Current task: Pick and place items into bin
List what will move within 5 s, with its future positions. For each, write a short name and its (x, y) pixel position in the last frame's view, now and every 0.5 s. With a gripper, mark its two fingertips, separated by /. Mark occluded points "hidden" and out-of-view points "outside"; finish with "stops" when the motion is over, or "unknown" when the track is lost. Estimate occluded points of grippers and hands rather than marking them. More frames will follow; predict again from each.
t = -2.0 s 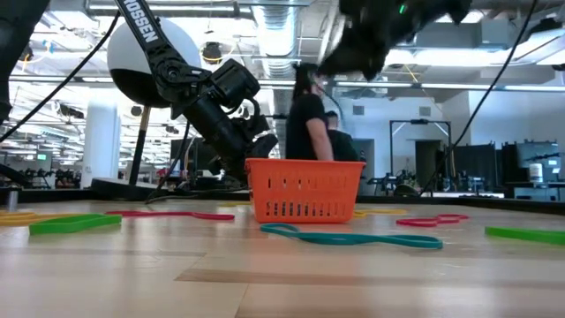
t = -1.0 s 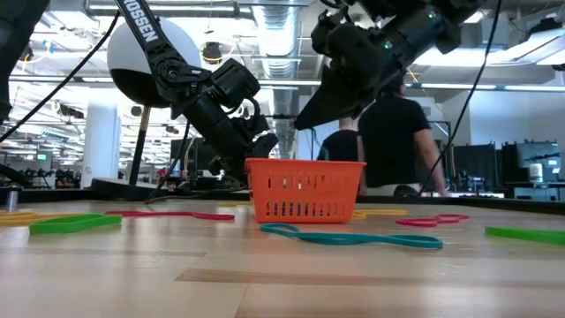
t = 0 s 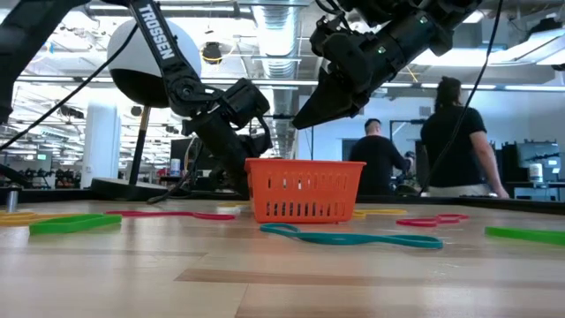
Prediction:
orange plastic basket: (304, 190) (304, 190) (304, 190) (304, 190) (304, 190) (298, 190) (285, 190) (277, 190) stops
teal rubber band: (350, 237) (350, 237) (350, 237) (350, 237) (350, 237) (350, 237) (349, 237) (367, 226) (325, 44) (286, 159) hidden
robot's left gripper: (261, 203)/(272, 205) (266, 203)/(278, 203) (270, 203)/(281, 202) (286, 152)/(296, 147) (282, 62)/(289, 49) (275, 27)/(277, 9) (269, 31)/(270, 12) (268, 31)/(270, 13) (268, 32)/(269, 14) (268, 34)/(270, 19) (266, 38)/(268, 23)
robot's right gripper: (295, 125)/(296, 126) (297, 128)/(298, 129) (299, 127)/(299, 129) (379, 115)/(369, 122) (377, 89)/(367, 98) (377, 171)/(349, 181) (341, 240)/(322, 236) (355, 199)/(354, 199) (313, 15)/(313, 15) (273, 142)/(273, 142) (279, 164)/(279, 164)

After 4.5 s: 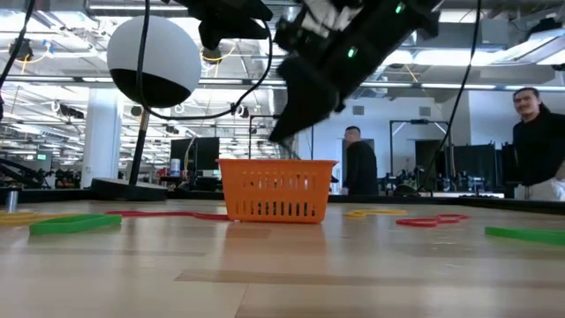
robot's left gripper: (268, 34)/(270, 19) (266, 38)/(268, 23) (266, 38)/(268, 23) (221, 91)/(223, 84) (209, 125)/(217, 124) (218, 185)/(225, 188) (226, 191)/(235, 195) (227, 199)/(236, 204) (233, 201)/(233, 201) (241, 85)/(241, 85) (227, 168)/(233, 170)
robot's right gripper: (273, 142)/(273, 142) (279, 164)/(279, 164) (278, 171)/(281, 171) (273, 155)/(278, 157) (262, 141)/(270, 147) (252, 127)/(260, 134) (255, 130)/(262, 137) (255, 130)/(262, 138) (255, 129)/(263, 137) (268, 117)/(273, 127) (265, 111)/(270, 122)

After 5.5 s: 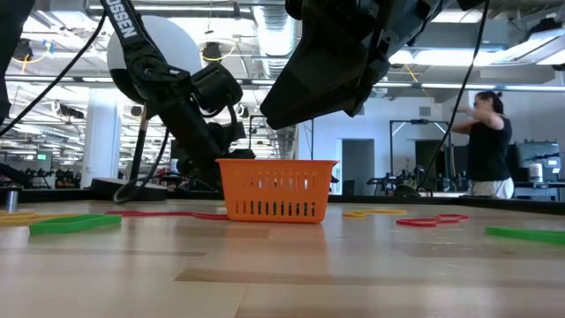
yellow rubber band: (242, 204) (242, 204) (242, 204) (242, 204) (242, 196) (244, 155) (265, 137) (274, 135) (272, 154) (277, 163) hidden
robot's left gripper: (232, 194)/(243, 196) (228, 196)/(239, 198) (230, 196)/(241, 197) (232, 205)/(244, 208) (239, 213)/(240, 213) (254, 134)/(254, 134) (251, 68)/(251, 68) (264, 130)/(264, 130) (272, 145)/(272, 145) (276, 145)/(280, 143) (275, 92)/(277, 87)
robot's right gripper: (266, 112)/(271, 123) (266, 112)/(271, 123) (266, 112)/(271, 123) (266, 112)/(272, 123) (267, 113)/(272, 124) (269, 116)/(274, 126) (345, 143)/(346, 149) (382, 86)/(379, 96) (351, 92)/(354, 100) (345, 94)/(349, 101) (359, 94)/(363, 101)

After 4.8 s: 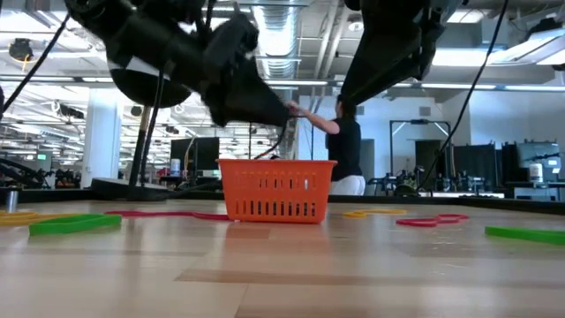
yellow rubber band: (32, 218) (32, 218) (32, 218) (32, 218) (49, 205) (92, 173) (197, 81) hidden hidden hidden hidden
robot's left gripper: (286, 120)/(290, 114) (200, 84)/(197, 76) (42, 138)/(22, 128) (24, 209)/(4, 207) (30, 218)/(20, 218) (89, 160)/(89, 160) (217, 38)/(217, 38) (279, 121)/(279, 121) (280, 130)/(280, 130) (274, 91)/(275, 89) (254, 48)/(254, 44)
robot's right gripper: (346, 95)/(351, 102) (362, 83)/(366, 90) (362, 82)/(366, 89) (362, 82)/(366, 89) (361, 82)/(365, 89) (361, 82)/(365, 89) (360, 81)/(364, 88) (340, 62)/(345, 73) (318, 64)/(325, 75) (375, 152)/(376, 150) (373, 195)/(373, 193)

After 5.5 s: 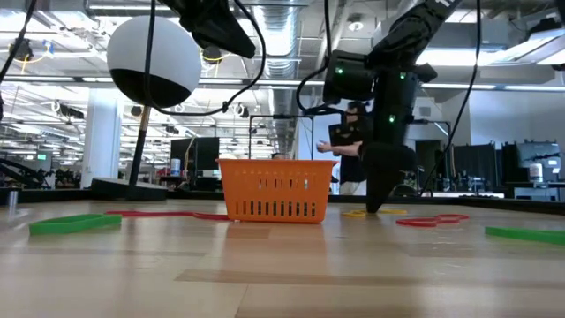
yellow rubber band: (373, 213) (373, 213) (368, 205) (351, 179) hidden hidden hidden hidden hidden hidden hidden
robot's left gripper: (253, 54)/(253, 51) (253, 54)/(253, 51) (253, 54)/(253, 51) (249, 58)/(251, 57) (248, 58)/(250, 58) (247, 59)/(250, 58) (246, 60)/(248, 59) stops
robot's right gripper: (374, 220)/(373, 216) (371, 220)/(369, 220) (369, 219)/(369, 219) (343, 137)/(343, 137) (282, 124)/(282, 124) (293, 158)/(293, 159) (318, 149)/(318, 152) (490, 75)/(476, 88) outside outside outside

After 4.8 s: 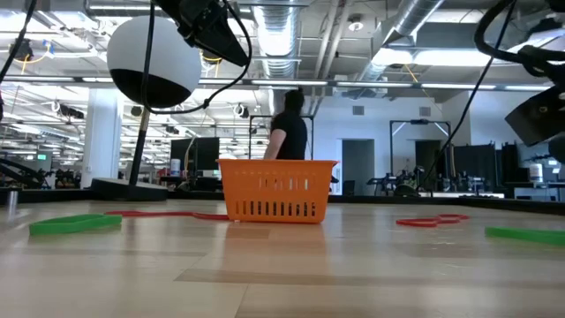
yellow rubber band: hidden (532, 179) (379, 116) (294, 153) hidden hidden hidden hidden hidden hidden hidden
green rubber band: (530, 235) (530, 235) (530, 235) (530, 235) (530, 235) (530, 235) (530, 235) (530, 235) (531, 231) (534, 221) (536, 216)
robot's left gripper: (244, 63)/(246, 62) (245, 62)/(247, 61) (248, 59)/(250, 57) (237, 65)/(240, 66) (231, 72)/(233, 72) (228, 74)/(231, 75) (207, 92)/(207, 91) (164, 87)/(160, 84) (147, 135)/(140, 136) stops
robot's right gripper: outside outside (360, 67)/(360, 67) (291, 143)/(291, 143) (295, 168)/(296, 165) (414, 156)/(410, 154) outside outside outside/(563, 237) outside/(555, 211) outside

